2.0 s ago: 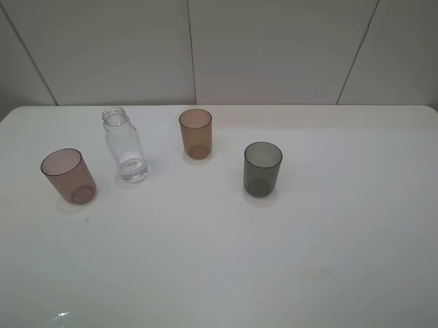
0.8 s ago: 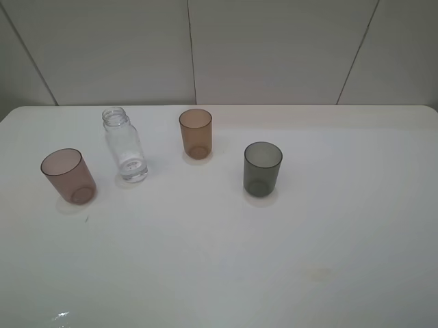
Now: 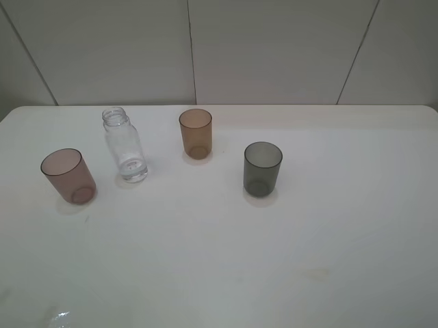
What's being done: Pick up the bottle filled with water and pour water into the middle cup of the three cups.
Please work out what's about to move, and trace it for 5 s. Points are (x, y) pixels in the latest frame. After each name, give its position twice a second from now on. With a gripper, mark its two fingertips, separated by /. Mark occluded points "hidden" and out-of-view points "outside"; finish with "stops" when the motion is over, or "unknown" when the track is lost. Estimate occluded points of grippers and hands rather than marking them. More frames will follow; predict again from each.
black robot gripper: outside (2, 112)/(18, 128) (52, 97)/(88, 114) (80, 114)/(127, 130) (94, 151)/(147, 166) (87, 169)/(140, 174) (92, 177)/(144, 178) (94, 168)/(145, 169) (96, 154)/(145, 156) (104, 150)/(151, 153) (108, 147)/(153, 150)

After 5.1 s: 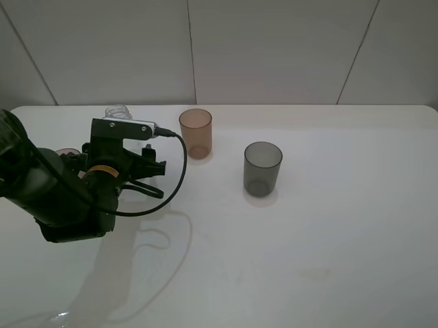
clear plastic bottle: (128, 143) (125, 143) (127, 142) (129, 135) (140, 107) (150, 87) (154, 104) (132, 107) (132, 103) (138, 101) (148, 99)
black robot gripper: (108, 146)/(153, 150) (109, 145)/(145, 148) (111, 144)/(143, 146) (114, 136)/(144, 140) (125, 106)/(152, 117) (136, 85)/(161, 103) (140, 100)/(162, 121) (119, 99)/(140, 119) (120, 93)/(136, 117) (128, 89)/(138, 115) (140, 86)/(147, 113)

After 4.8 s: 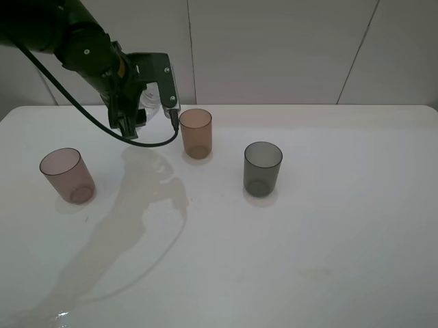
clear plastic bottle: (142, 102) (157, 93) (159, 97) (161, 96) (162, 92) (167, 96) hidden hidden hidden hidden hidden
black robot gripper: (133, 90)/(142, 117) (150, 80)/(156, 107) (156, 83)/(156, 111) (161, 81)/(157, 109) (164, 77)/(155, 105) (170, 81)/(159, 107) (173, 81)/(160, 105) (175, 79)/(160, 102) (177, 77)/(160, 99) (177, 82)/(159, 103) (173, 83)/(152, 102)

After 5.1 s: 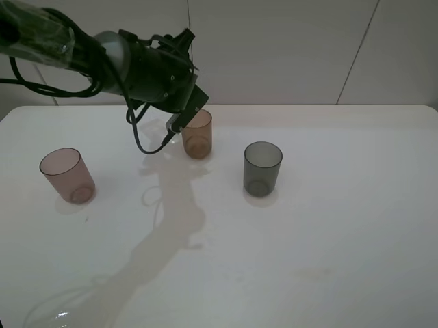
clear plastic bottle: hidden hidden hidden hidden hidden hidden hidden hidden (141, 92) (140, 114) (139, 129)
black robot gripper: (171, 83)/(150, 101) (173, 81)/(151, 98) (174, 81)/(151, 98) (174, 82)/(151, 98) (173, 79)/(151, 97) (172, 76)/(152, 97) (164, 65)/(155, 91) (141, 76)/(155, 95) (128, 91)/(154, 105) (126, 112)/(153, 123) (122, 127)/(152, 137)

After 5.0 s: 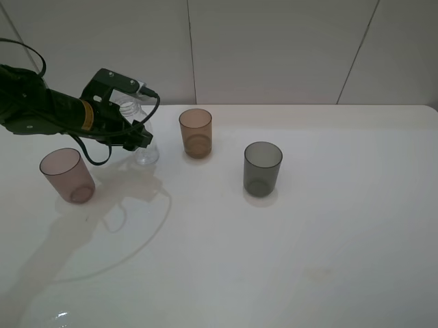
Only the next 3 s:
black robot gripper: (122, 127)/(152, 137) (109, 97)/(147, 110) (0, 0)/(38, 10) outside outside outside outside

